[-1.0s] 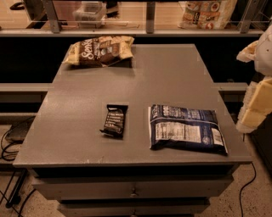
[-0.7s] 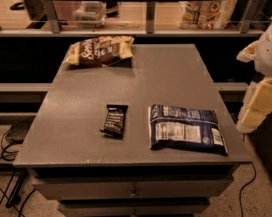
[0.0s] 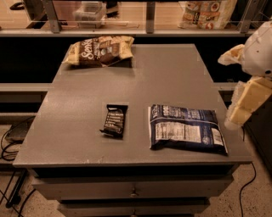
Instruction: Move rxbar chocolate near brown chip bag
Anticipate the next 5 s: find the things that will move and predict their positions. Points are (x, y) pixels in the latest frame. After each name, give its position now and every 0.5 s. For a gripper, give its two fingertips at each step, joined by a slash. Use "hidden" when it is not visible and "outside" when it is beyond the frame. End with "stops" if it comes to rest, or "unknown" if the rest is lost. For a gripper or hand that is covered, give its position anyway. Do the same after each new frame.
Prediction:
robot gripper with yellow fingers: (230, 126)/(220, 61) (208, 126)/(201, 64) (189, 128)/(186, 70) (178, 129)/(177, 71) (171, 130)/(170, 73) (157, 132)/(158, 78) (139, 134)/(140, 83) (124, 138)/(127, 89) (113, 145)/(118, 96) (110, 138)/(116, 105) (112, 131)/(117, 106)

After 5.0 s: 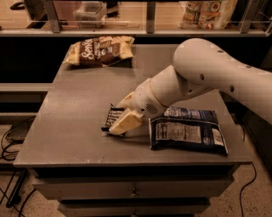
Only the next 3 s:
black rxbar chocolate bar: (116, 121) (118, 111) (125, 96) (126, 77) (129, 65) (124, 60) (118, 60)
robot gripper with yellow fingers: (112, 131)/(117, 106) (115, 120)/(119, 96) (121, 92)/(122, 81) (124, 72)/(125, 64) (127, 59)/(128, 52) (124, 54)/(125, 47) (117, 54)/(119, 46)

